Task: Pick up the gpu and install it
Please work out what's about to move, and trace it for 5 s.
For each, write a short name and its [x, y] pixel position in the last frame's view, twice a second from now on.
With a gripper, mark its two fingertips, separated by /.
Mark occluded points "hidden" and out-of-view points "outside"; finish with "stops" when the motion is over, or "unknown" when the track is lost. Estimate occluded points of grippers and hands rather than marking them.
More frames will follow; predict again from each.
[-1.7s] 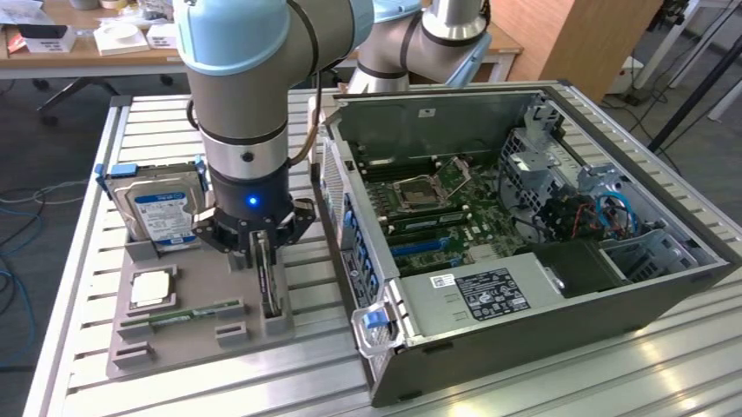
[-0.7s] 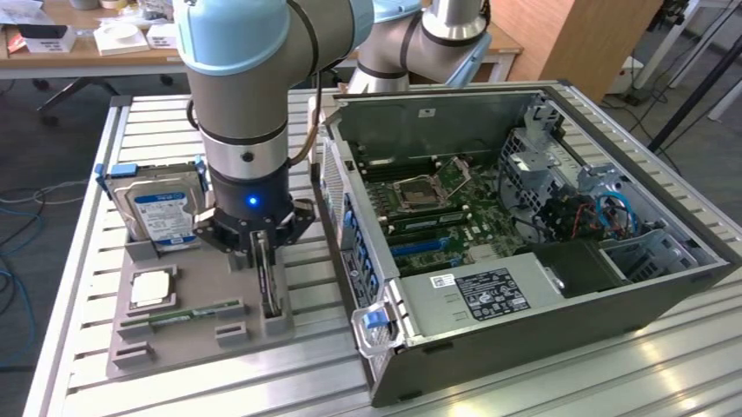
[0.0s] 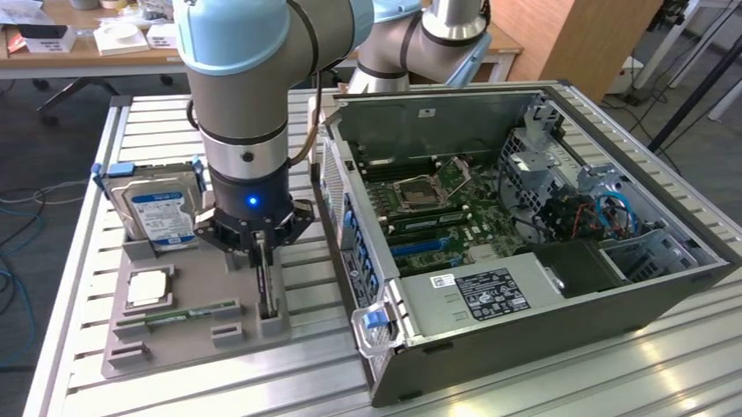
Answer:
slim black graphics card: [263, 277] [263, 277] [263, 277] [263, 277] [263, 277] [263, 277] [263, 277] [263, 275] [263, 272] [262, 266] [260, 256]
gripper: [269, 262]/[256, 264] [269, 262]/[256, 264] [269, 262]/[256, 264] [269, 262]/[256, 264] [269, 262]/[256, 264] [270, 262]/[256, 264] [270, 262]/[256, 264] [269, 260]/[256, 262] [269, 256]/[255, 258] [268, 249]/[254, 251] [267, 241]/[253, 243]

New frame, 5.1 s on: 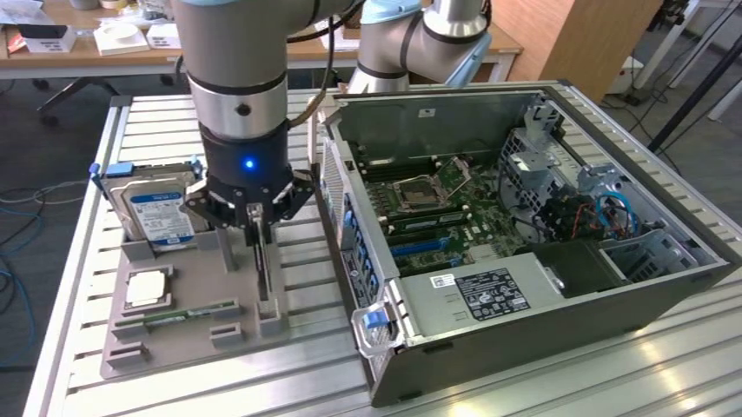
slim black graphics card: [260, 254] [258, 241] [257, 229] [255, 217] [253, 199] [250, 182] [248, 164] [245, 146] [243, 137] [246, 132] [265, 130]
gripper: [266, 239]/[252, 241] [265, 228]/[250, 230] [264, 215]/[248, 217] [262, 202]/[246, 203] [260, 187]/[243, 189] [257, 172]/[240, 173] [255, 154]/[237, 156] [253, 138]/[234, 140] [251, 129]/[232, 130] [252, 129]/[233, 130] [266, 128]/[247, 129]

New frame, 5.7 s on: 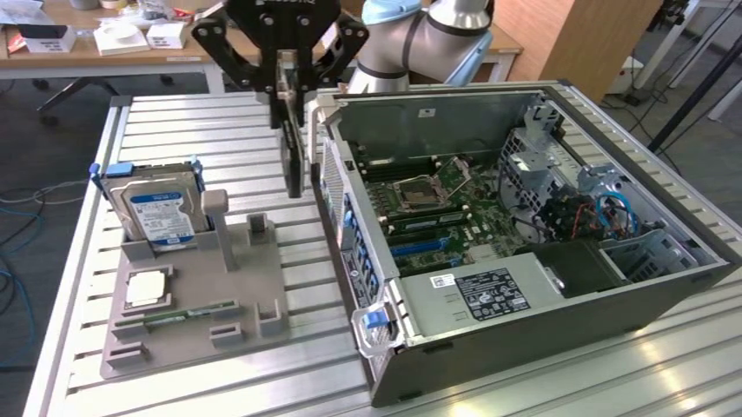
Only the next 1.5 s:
slim black graphics card: [291, 127] [316, 125] [341, 123] [365, 122]
gripper: [298, 125]/[281, 126] [322, 123]/[305, 124] [345, 121]/[328, 122] [367, 119]/[351, 120]

